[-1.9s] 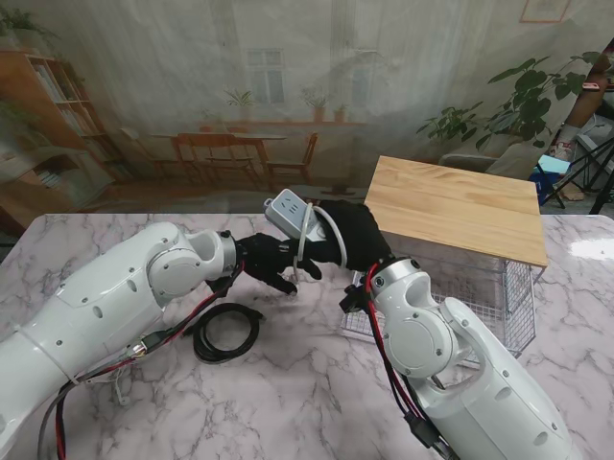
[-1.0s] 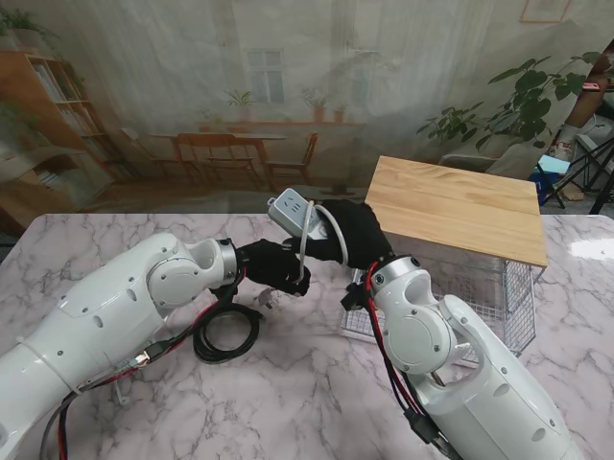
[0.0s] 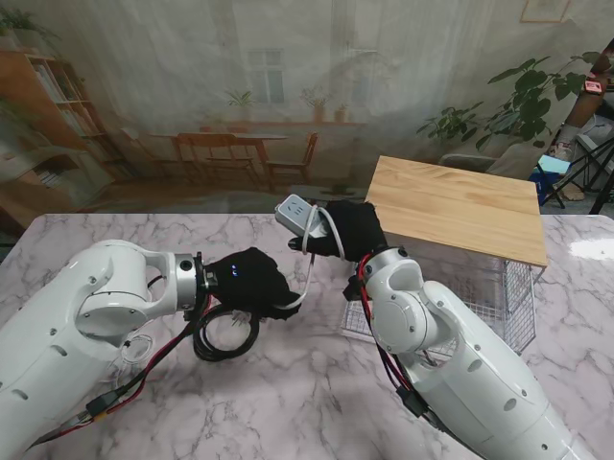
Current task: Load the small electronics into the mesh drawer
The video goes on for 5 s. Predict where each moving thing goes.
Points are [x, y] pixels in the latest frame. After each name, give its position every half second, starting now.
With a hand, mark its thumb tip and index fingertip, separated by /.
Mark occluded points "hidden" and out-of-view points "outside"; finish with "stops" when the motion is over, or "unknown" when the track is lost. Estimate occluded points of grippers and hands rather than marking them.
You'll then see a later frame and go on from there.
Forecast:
white power strip with cord: [311, 225] [307, 236] [298, 249] [286, 261] [285, 269] [283, 271] [278, 273] [273, 274] stops
left: [288, 314]/[297, 307] [286, 290]/[296, 283] [294, 254]/[307, 245] [303, 235]/[314, 228] [303, 239]/[312, 230] [299, 239]/[308, 232] [294, 242]/[305, 235] [290, 244]/[302, 239] [286, 252]/[300, 247] [276, 252]/[326, 233] [266, 248]/[325, 226]
right: [290, 243]/[322, 209] [288, 256]/[317, 219] [280, 269]/[309, 230] [268, 283]/[301, 240] [267, 290]/[299, 248] [265, 292]/[298, 250] [261, 294]/[293, 250] [257, 295]/[289, 250] stops

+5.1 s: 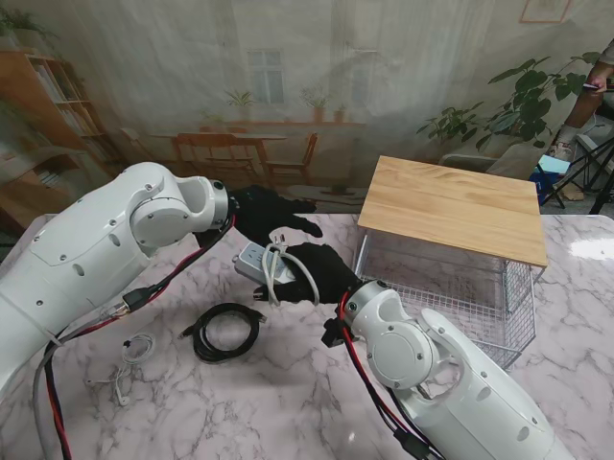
white power strip with cord: [272, 271] [273, 270] [274, 268] [278, 264] [297, 247] [323, 238] [374, 253] [400, 275] [406, 282] [406, 275] [405, 272]
left: [268, 249]/[320, 235] [263, 250]/[320, 232] [259, 251]/[319, 230] [254, 249]/[311, 225] [244, 237]/[276, 212] [237, 230]/[248, 206] [239, 236]/[241, 225] [239, 250]/[240, 238] [240, 253]/[240, 242] [241, 257]/[242, 247] [241, 260]/[242, 251]
right: [254, 293]/[288, 249] [255, 292]/[289, 248] [256, 290]/[290, 247] [260, 285]/[295, 243] [277, 269]/[313, 228] [302, 260]/[339, 219] [352, 275]/[391, 233] [378, 297]/[416, 257] [389, 303]/[422, 265] [392, 296]/[420, 260] [393, 293]/[417, 258]

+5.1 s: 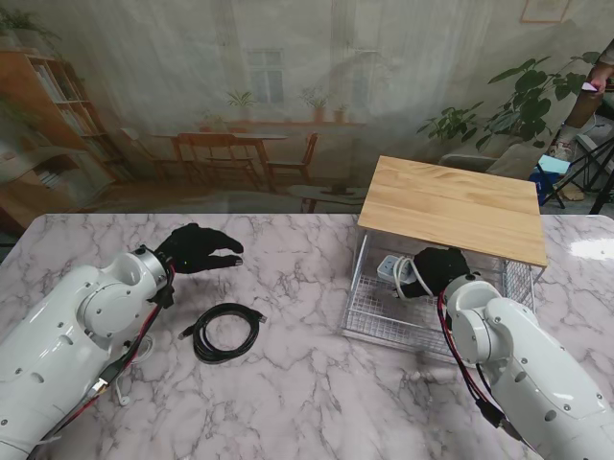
white power strip with cord: [405, 272] [412, 282] [416, 291] [425, 295] [430, 296] [431, 301] stops
left: [241, 261]/[242, 251] [240, 264]/[241, 253] [241, 264]/[242, 254] [242, 264]/[243, 254] [243, 265]/[244, 254] [242, 265]/[243, 254] [242, 268]/[243, 255] [242, 269]/[243, 257] [247, 285]/[250, 269] [254, 307]/[261, 285] [259, 316]/[265, 294]
right: [393, 292]/[416, 258] [407, 303]/[420, 267] [407, 310]/[419, 267] [427, 306]/[418, 262] [432, 304]/[426, 263] [429, 286]/[436, 257] [421, 287]/[436, 258] [413, 290]/[430, 261] [404, 297]/[419, 265] [394, 305]/[406, 269] [389, 310]/[400, 271]

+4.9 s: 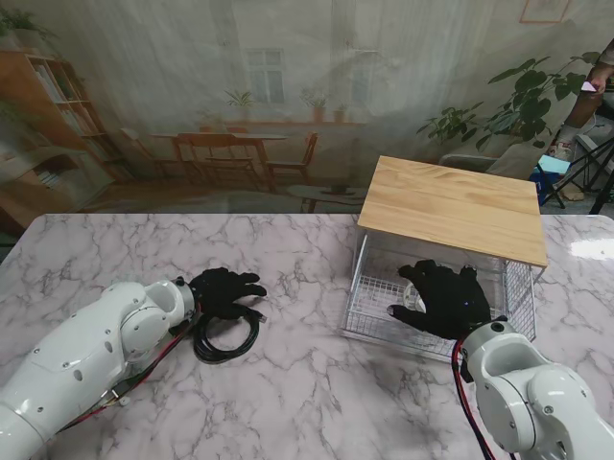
coiled black cable: [225, 333] [225, 333] [227, 329] [225, 328] [229, 297] [249, 257] [284, 248] [310, 253] [334, 253] [377, 258] [418, 270]
left: [259, 316]/[266, 292] [258, 315]/[264, 303] [256, 310]/[260, 302] [250, 305]/[255, 297] [251, 273]/[257, 264] [270, 233]/[276, 224] [306, 221]/[313, 212] [327, 228]/[337, 217] [328, 231]/[342, 212] [277, 236]/[298, 198] [213, 260]/[225, 231]
right: [389, 310]/[400, 271] [389, 310]/[400, 271] [386, 308]/[399, 270] [386, 308]/[397, 269] [380, 303]/[391, 264] [346, 291]/[362, 245] [326, 280]/[343, 238] [321, 271]/[335, 238] [337, 257]/[343, 237] [370, 242]/[377, 228] [410, 257]/[415, 241]

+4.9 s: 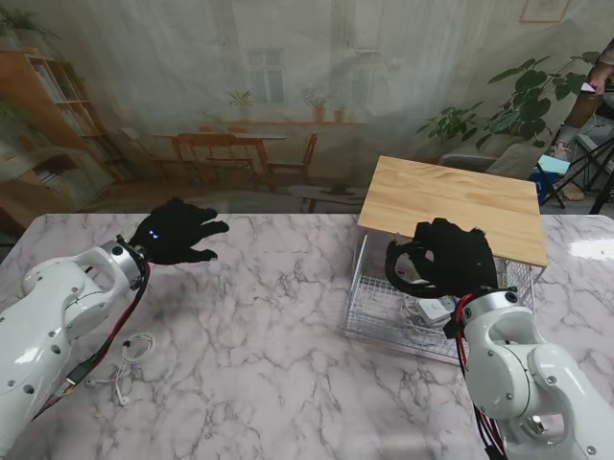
coiled black cable: [419, 268] [409, 282] [398, 288] [391, 283] [390, 282] [396, 280] [398, 277] stops
left: [216, 257]/[228, 228] [196, 277]/[205, 249] [193, 283]/[202, 257] [191, 287]/[201, 263] [190, 291]/[199, 267] [190, 294]/[199, 270] [190, 295]/[199, 271] [189, 297]/[199, 274] [161, 312]/[174, 283] [147, 328]/[167, 307] [138, 342]/[156, 324]
right: [412, 254]/[416, 238] [403, 271]/[410, 256] [400, 278]/[404, 261] [399, 277]/[407, 258] [404, 276]/[412, 257] [414, 279]/[422, 257] [415, 282]/[427, 258] [408, 280]/[425, 257] [399, 281]/[413, 255] stops

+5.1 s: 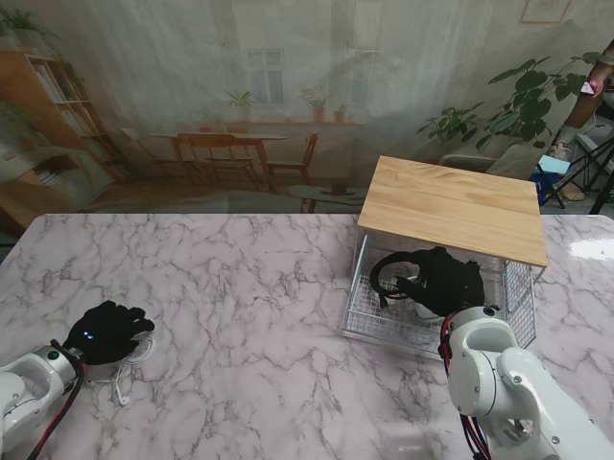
white wired earphones: [129, 363] [129, 363] [129, 361] [129, 358] [131, 360] [133, 361] [137, 358] [147, 345] [167, 318] [208, 280] [243, 257]
left: [137, 344]/[153, 327] [140, 348]/[159, 328] [146, 341]/[161, 327] [152, 336]/[161, 328] [154, 336]/[163, 328] [154, 335]/[162, 326] [156, 330]/[164, 320] [162, 318]/[171, 309] [176, 293]/[185, 283] [207, 259]/[217, 250] [244, 235]/[254, 226]
right: [397, 282]/[409, 257] [396, 281]/[408, 257] [396, 280]/[407, 257] [396, 280]/[407, 257] [397, 280]/[408, 257] [397, 280]/[409, 257] [397, 279]/[409, 256] [396, 277]/[410, 254] [392, 273]/[408, 250] [377, 269]/[391, 246] [350, 265]/[364, 241]

